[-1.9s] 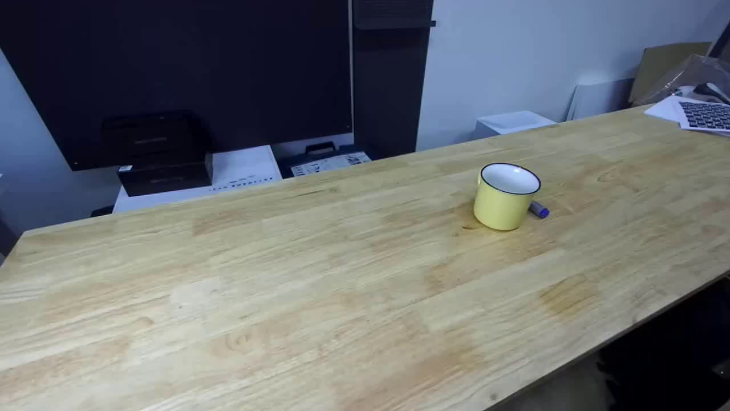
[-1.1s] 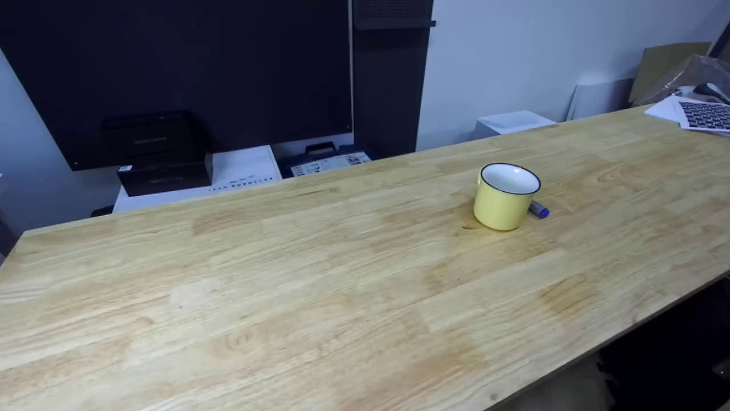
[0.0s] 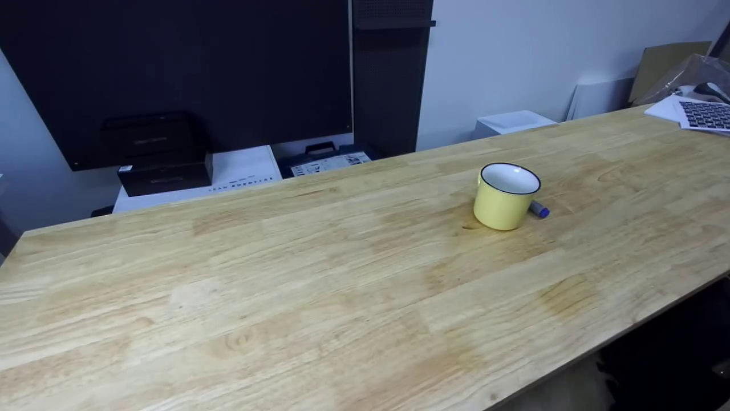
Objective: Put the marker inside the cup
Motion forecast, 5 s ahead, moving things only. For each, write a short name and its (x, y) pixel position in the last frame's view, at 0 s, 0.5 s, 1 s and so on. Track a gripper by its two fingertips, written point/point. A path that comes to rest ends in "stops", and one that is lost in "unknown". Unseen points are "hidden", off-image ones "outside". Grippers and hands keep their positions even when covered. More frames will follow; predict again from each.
gripper: outside (635, 17)/(589, 28) (621, 29)/(577, 38) (607, 99)/(568, 107) (593, 129)/(557, 140) (576, 142)/(544, 152) (565, 162)/(535, 171) (573, 162)/(543, 169) (564, 176)/(535, 185) (557, 179)/(530, 189) (560, 181)/(529, 189)

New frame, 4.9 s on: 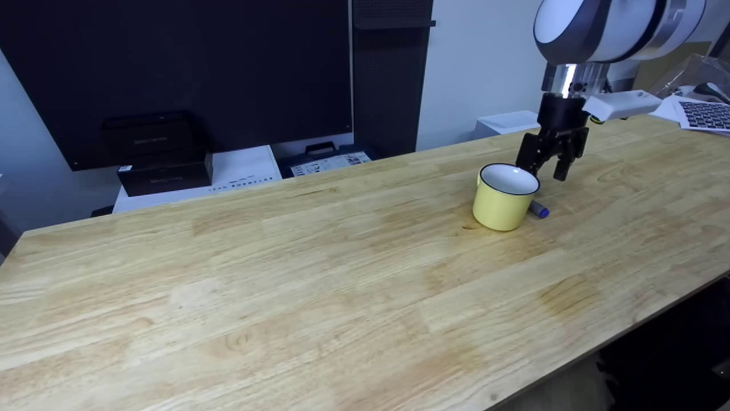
blue-capped marker: (521, 199) (521, 199) (522, 198) (524, 194) (536, 155) (566, 104) (599, 116) (632, 128) (623, 141) (593, 153) (563, 166)
gripper: (559, 180)/(529, 189) (558, 193)/(523, 197) (539, 197)/(513, 201) (525, 195)/(517, 196) (530, 157)/(522, 158) (577, 87)/(567, 89) (703, 63)/(691, 66) (652, 121)/(645, 124) (594, 154)/(587, 156) (567, 161)/(560, 164) (553, 172)/(546, 175)

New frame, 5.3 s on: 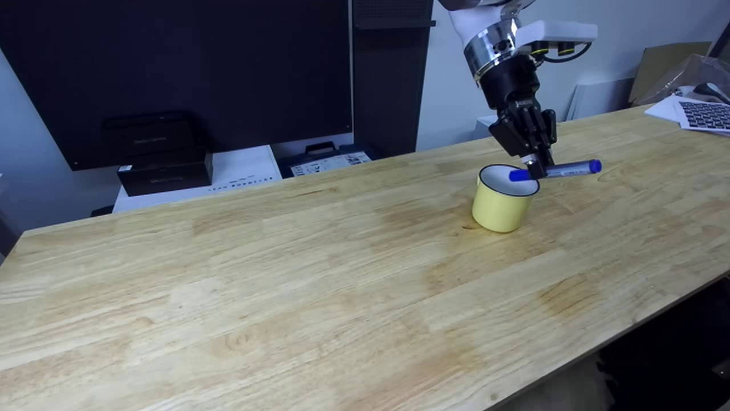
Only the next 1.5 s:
blue-capped marker: (555, 171) (548, 175) (516, 191) (516, 191)
gripper: (548, 177)/(541, 179) (543, 179)/(536, 182) (547, 170)/(523, 178) (521, 141)/(488, 151)

